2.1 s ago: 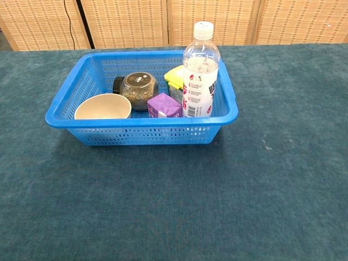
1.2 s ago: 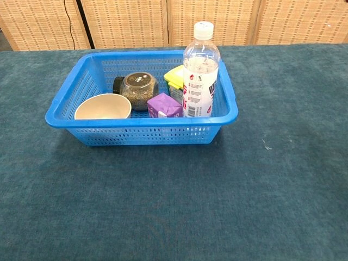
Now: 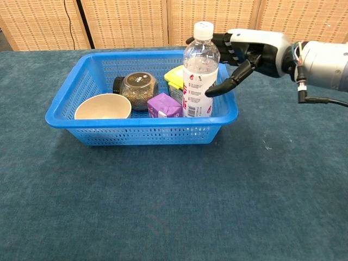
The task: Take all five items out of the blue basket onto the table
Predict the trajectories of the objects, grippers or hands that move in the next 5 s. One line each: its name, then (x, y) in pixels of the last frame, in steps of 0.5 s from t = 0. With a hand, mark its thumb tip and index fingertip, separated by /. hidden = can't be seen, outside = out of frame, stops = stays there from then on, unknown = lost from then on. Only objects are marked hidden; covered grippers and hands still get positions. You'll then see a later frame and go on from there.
clear water bottle: (200, 83) (196, 76) (210, 11) (283, 13) (295, 64) (299, 77) stops
purple carton: (165, 111) (162, 110) (161, 111) (161, 111) (161, 111) (161, 111) (161, 111) (161, 111) (161, 111) (161, 111) (161, 103)
left robot hand: outside outside outside outside outside outside (40, 96)/(92, 29) (78, 104)/(126, 47) (130, 116)/(173, 77) (140, 119)/(178, 101) (144, 112)/(171, 95)
right robot hand: (207, 94)/(187, 42) (176, 76)/(178, 61) outside outside (277, 61)/(262, 5) outside outside outside outside outside outside

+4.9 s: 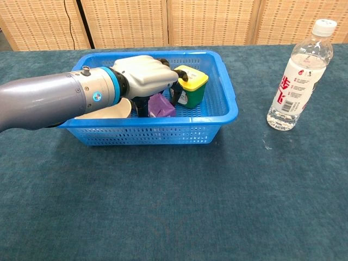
purple carton: (162, 110) (157, 74) (76, 10) (2, 55) (37, 90) (44, 96) stops
left robot hand: (145, 121)/(173, 104) (142, 79)/(164, 57) (61, 14)/(82, 0) outside (6, 90)/(27, 38) (35, 79)/(60, 19) (93, 85)/(123, 29) (136, 102)/(169, 52) (138, 102)/(163, 55) (139, 107)/(160, 62) (141, 108)/(158, 69)

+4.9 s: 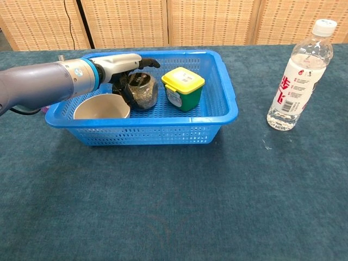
glass spice jar with black lid: (136, 91) (136, 85) (133, 46) (55, 19) (13, 60) (14, 112) (5, 137) (3, 143) stops
left robot hand: (140, 109)/(159, 66) (143, 99)/(155, 69) (140, 62)/(152, 25) (63, 32)/(73, 3) (17, 72)/(29, 42) (9, 102)/(29, 51) (43, 77)/(66, 36) (97, 86)/(112, 64) (112, 97)/(123, 80) (118, 104)/(128, 90) (123, 106)/(130, 96)

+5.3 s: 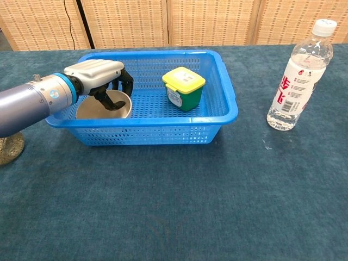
beige bowl: (104, 113) (110, 107) (110, 73) (52, 30) (5, 49) (6, 83) (3, 83) (13, 100) (12, 105) stops
left robot hand: (124, 103)/(128, 97) (125, 91)/(127, 88) (119, 52)/(121, 48) (90, 6)/(92, 2) outside (4, 67)/(13, 20) outside outside outside outside outside
right robot hand: outside outside outside outside outside outside outside outside outside (237, 48)/(215, 0) (164, 86)/(139, 27)

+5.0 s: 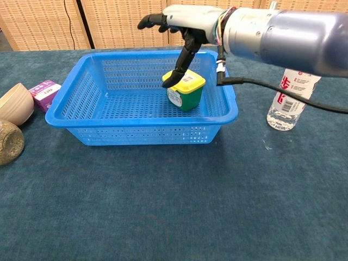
green tub with yellow lid: (184, 89) (184, 89) (184, 89) (182, 88) (175, 58) hidden hidden hidden (340, 51) (327, 82) (322, 90)
right robot hand: (164, 86)/(139, 27) (174, 113)/(141, 65) (188, 110)/(150, 70) (194, 107)/(159, 73) (183, 79)/(151, 42) outside outside outside (342, 65)/(319, 25) (335, 71)/(307, 20) outside

